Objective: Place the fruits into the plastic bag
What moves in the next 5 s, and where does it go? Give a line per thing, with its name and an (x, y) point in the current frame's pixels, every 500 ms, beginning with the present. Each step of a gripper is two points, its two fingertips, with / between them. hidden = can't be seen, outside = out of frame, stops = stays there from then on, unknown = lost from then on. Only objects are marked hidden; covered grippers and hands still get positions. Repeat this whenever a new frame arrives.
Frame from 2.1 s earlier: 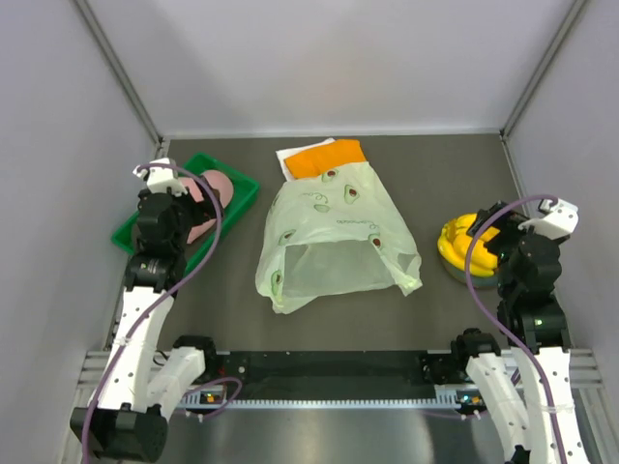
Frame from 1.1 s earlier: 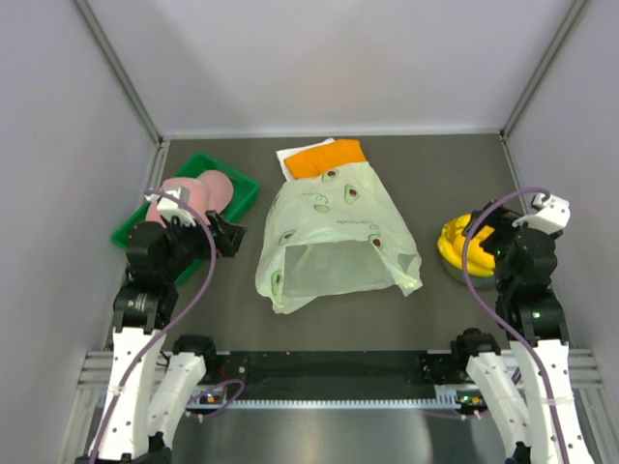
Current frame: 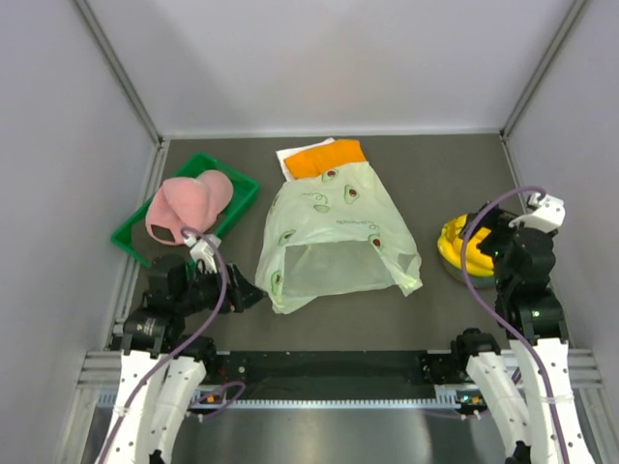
light green plastic bag: (336, 237) (336, 237) (336, 236) (340, 233) (342, 225) (337, 219) (332, 213) (333, 205) (339, 199) (352, 209) (357, 212)
robot's left gripper: (248, 294)/(267, 293) (254, 299)/(270, 295) (255, 291)/(269, 285) (298, 291)/(302, 291) (298, 244)/(298, 244) (284, 231)/(284, 231) (283, 232)/(283, 232) (280, 217)/(280, 217) (258, 187)/(279, 189) (251, 212)/(279, 220) (267, 205)/(292, 211)
robot's right gripper: (472, 214)/(509, 229) (458, 217)/(489, 226) (447, 223)/(475, 230) (444, 223)/(472, 231) (409, 230)/(433, 228) (380, 242)/(404, 232) (375, 257)/(399, 248) (380, 261)/(380, 261) (386, 211)/(386, 211) (385, 215)/(385, 215) (385, 217)/(385, 217)

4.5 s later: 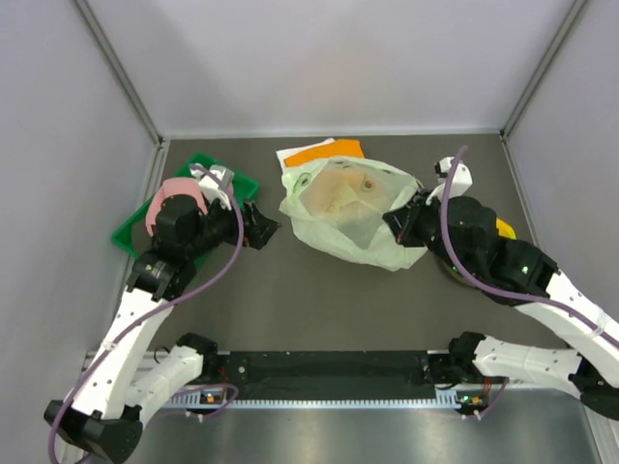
light green plastic bag: (353, 210) (358, 213) (360, 214) (358, 206) (365, 211) (372, 227) stops
robot's left gripper: (252, 215)/(279, 222) (269, 205)/(294, 211) (292, 210)/(312, 218) (296, 188)/(296, 188) (305, 207)/(305, 207) (307, 211)/(307, 211) (301, 214)/(301, 214) (307, 205)/(307, 205) (305, 206)/(305, 206) stops
robot's right gripper: (386, 214)/(386, 214) (385, 217)/(385, 217) (387, 216)/(387, 216) (393, 212)/(393, 212) (427, 204)/(427, 205) (418, 213)/(420, 213) (409, 213)/(427, 214) (407, 211)/(444, 211) (475, 192)/(520, 206) (488, 217)/(528, 232) (493, 227)/(524, 238)

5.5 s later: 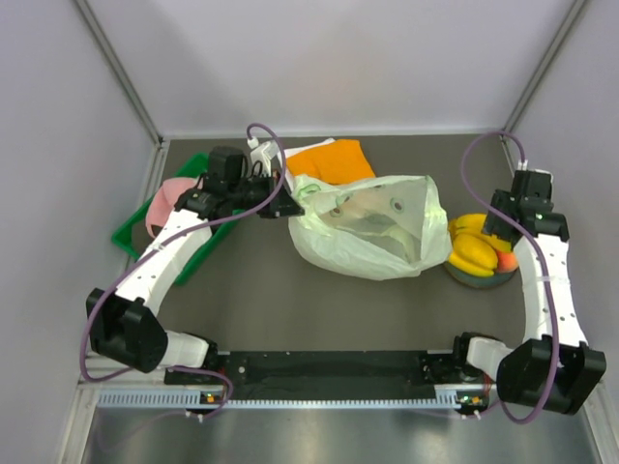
yellow banana bunch: (482, 231) (482, 231) (482, 230) (483, 227) (485, 223) (488, 223) (490, 223) (503, 209) (514, 182) (463, 157) (377, 172)
robot's right gripper: (495, 230)/(522, 238) (496, 231)/(520, 235) (500, 234)/(519, 237) (504, 233)/(514, 235) (506, 233)/(515, 234) (508, 232)/(516, 233) (510, 231)/(518, 232) (521, 230)/(528, 232) (549, 191)/(557, 194) (492, 163)/(498, 165) (380, 183)/(385, 182)

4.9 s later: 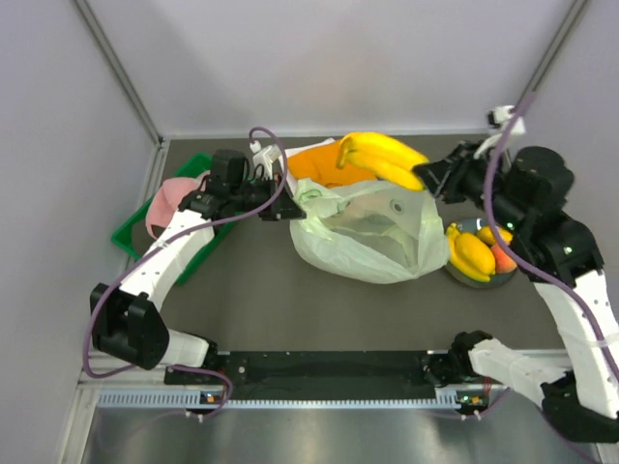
yellow banana bunch: (383, 160) (360, 208) (374, 218) (369, 219) (367, 225) (367, 230) (368, 239) stops
robot's right gripper: (416, 166)/(422, 166) (385, 205)/(391, 205) (401, 217)/(408, 216) (384, 216)/(390, 215) (381, 218)/(386, 217) (379, 225)/(385, 225) (369, 232)/(394, 229) (361, 226)/(386, 224) (337, 223)/(359, 217) (378, 189)/(402, 185) (467, 188)/(491, 196)

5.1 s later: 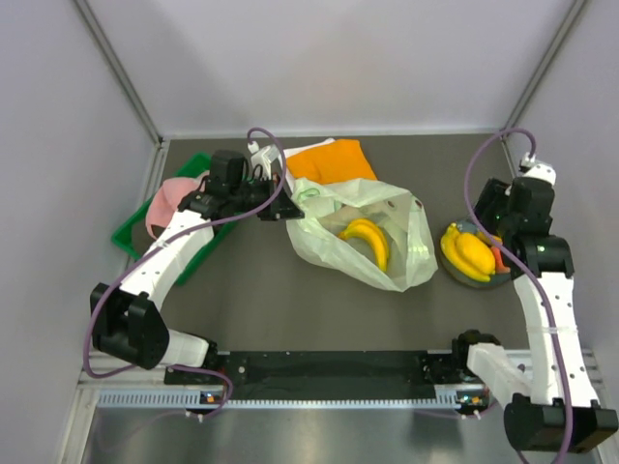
yellow mango: (475, 253) (475, 253) (475, 253) (475, 253) (475, 254) (474, 256) (474, 256) (474, 256) (474, 252) (471, 237) (430, 204)
robot's right gripper: (474, 208)/(497, 217) (473, 248)/(497, 254) (462, 255)/(489, 257) (461, 250)/(490, 250) (459, 249)/(488, 248) (459, 251)/(488, 250) (460, 252)/(487, 250) (462, 251)/(487, 250) (460, 245)/(485, 245) (454, 226)/(479, 228) (420, 199)/(440, 197)

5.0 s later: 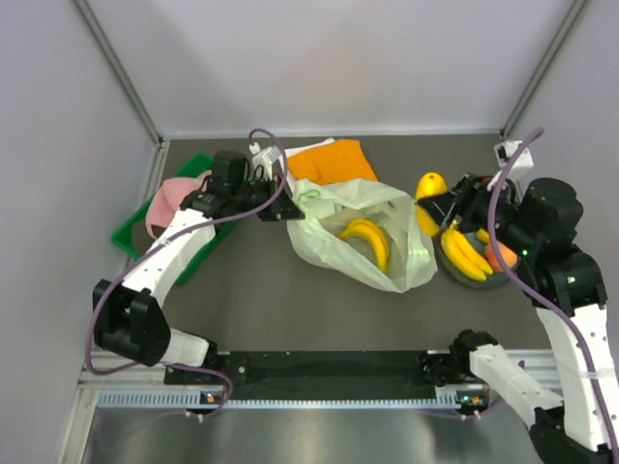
yellow mango: (429, 204) (369, 200) (373, 225) (383, 242) (367, 243) (355, 243) (354, 247) (358, 253) stops
robot's right gripper: (420, 199)/(440, 197) (355, 204)/(377, 195) (355, 225)/(378, 215) (369, 239)/(392, 231) (350, 237)/(370, 229) (346, 240)/(366, 234) (341, 244)/(363, 238) (337, 245)/(363, 238) (337, 234)/(363, 229) (335, 229)/(361, 223) (327, 227)/(352, 221)

